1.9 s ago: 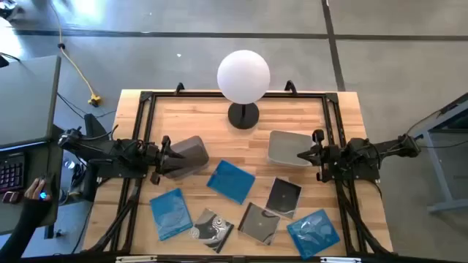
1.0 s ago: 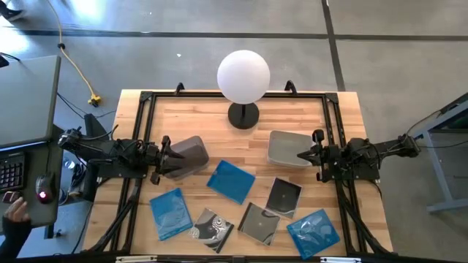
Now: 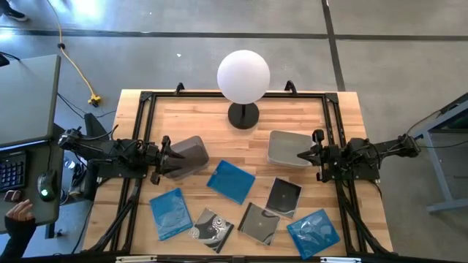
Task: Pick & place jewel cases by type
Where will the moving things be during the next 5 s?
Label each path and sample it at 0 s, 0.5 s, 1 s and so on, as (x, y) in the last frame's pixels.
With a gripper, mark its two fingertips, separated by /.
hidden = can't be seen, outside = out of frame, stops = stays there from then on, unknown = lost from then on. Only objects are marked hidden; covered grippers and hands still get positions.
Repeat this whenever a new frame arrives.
robot's left gripper: (185, 160)/(183, 169) (185, 160)/(183, 169) (185, 160)/(183, 169) (185, 160)/(183, 169) (185, 160)/(183, 169) (185, 160)/(183, 169) (185, 160)/(182, 168) (184, 151)/(182, 159) (181, 136)/(183, 143) (179, 134)/(181, 142) (178, 128)/(181, 136)

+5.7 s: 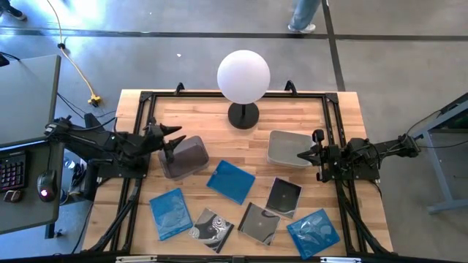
robot's left gripper: (183, 128)/(187, 136) (186, 130)/(190, 137) (187, 129)/(191, 136) (187, 129)/(191, 136) (197, 137)/(199, 147) (207, 144)/(209, 154) (214, 161)/(213, 170) (219, 175)/(216, 183) (219, 186)/(215, 194) (222, 184)/(219, 192) (221, 183)/(217, 191)
robot's right gripper: (298, 155)/(298, 155) (299, 154)/(299, 154) (307, 146)/(307, 146) (307, 145)/(307, 145) (304, 144)/(304, 141) (298, 146)/(298, 138) (267, 151)/(268, 143) (238, 156)/(241, 150) (235, 157)/(238, 152) (237, 159)/(239, 155) (237, 163)/(239, 160)

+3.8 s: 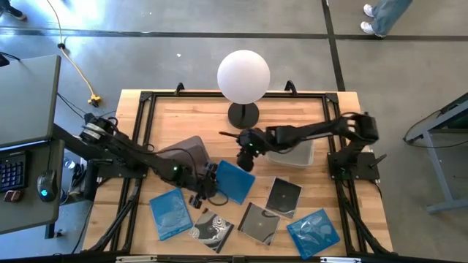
blue plastic-wrapped case: (231, 182) (232, 181) (233, 181) (233, 180) (234, 179) (235, 178) (235, 175) (234, 171) (232, 167) (230, 164) (216, 163)
robot's left gripper: (219, 185)/(216, 193) (221, 183)/(218, 191) (222, 184)/(218, 192) (220, 184)/(217, 192) (222, 179)/(219, 186) (223, 176)/(220, 183) (226, 175)/(223, 182) (226, 172)/(223, 179) (225, 171)/(222, 178) (224, 169)/(222, 175) (219, 161)/(217, 168)
robot's right gripper: (237, 155)/(240, 150) (236, 158)/(239, 153) (237, 163)/(240, 159) (236, 165)/(239, 161) (236, 166)/(238, 162) (234, 169)/(236, 165) (233, 166)/(235, 162) (230, 160)/(232, 156) (226, 159)/(227, 154) (224, 157)/(225, 152) (215, 152)/(215, 147)

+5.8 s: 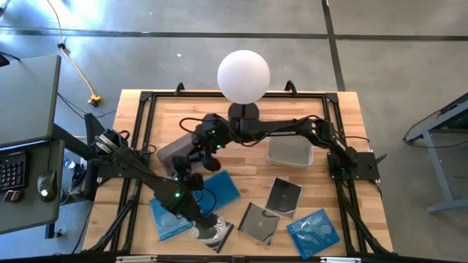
blue plastic-wrapped case: (216, 192) (214, 192) (213, 193) (213, 193) (213, 193) (214, 193) (217, 191) (223, 186) (225, 181) stops
robot's left gripper: (190, 159)/(191, 167) (187, 170)/(187, 179) (196, 196)/(195, 206) (197, 200)/(196, 208) (197, 202)/(196, 211) (199, 205)/(198, 213) (202, 201)/(201, 209) (210, 191)/(210, 198) (210, 189)/(208, 196) (212, 185)/(210, 192) (211, 185)/(210, 192)
robot's right gripper: (190, 163)/(189, 157) (230, 177)/(227, 170) (231, 192)/(227, 186) (227, 203)/(224, 197) (228, 213)/(224, 207) (243, 190)/(241, 184) (244, 182)/(242, 176) (242, 193)/(238, 187) (255, 178)/(252, 172) (253, 157)/(251, 154) (245, 164)/(241, 158)

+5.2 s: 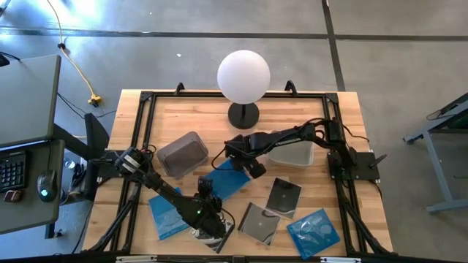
robot's left gripper: (211, 185)/(210, 192) (211, 185)/(210, 193) (211, 185)/(210, 193) (211, 185)/(210, 193) (212, 184)/(211, 191) (213, 187)/(211, 194) (217, 182)/(215, 189) (218, 182)/(216, 190) (221, 179)/(218, 186) (224, 178)/(221, 185) (227, 176)/(225, 183)
robot's right gripper: (245, 165)/(240, 158) (245, 165)/(241, 159) (250, 165)/(246, 158) (250, 166)/(246, 160) (251, 169)/(247, 163) (250, 170)/(246, 164) (250, 171)/(246, 165) (249, 170)/(245, 164) (248, 174)/(244, 169) stops

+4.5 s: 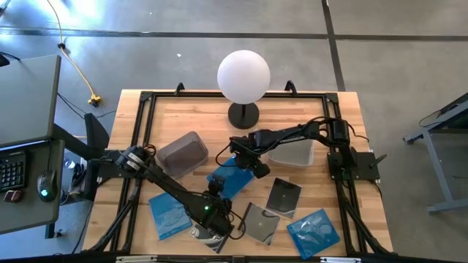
blue plastic-wrapped case: (230, 178) (231, 178) (231, 178) (228, 182) (223, 185) (217, 185) (209, 181) (182, 160) stops
robot's left gripper: (224, 178)/(221, 185) (227, 176)/(225, 183) (230, 171)/(228, 177) (227, 178)/(225, 185) (223, 186)/(222, 187) (209, 185)/(209, 185) (205, 179)/(205, 180) (171, 156)/(171, 156) (172, 156)/(172, 156) (174, 152)/(173, 152) (175, 156)/(175, 157)
robot's right gripper: (248, 175)/(244, 170) (248, 176)/(244, 170) (244, 184)/(240, 179) (243, 185)/(239, 180) (243, 181)/(240, 176) (248, 154)/(246, 147) (262, 158)/(260, 151) (261, 169)/(258, 162) (253, 175)/(251, 168) (255, 180)/(252, 173) (255, 180)/(252, 173)

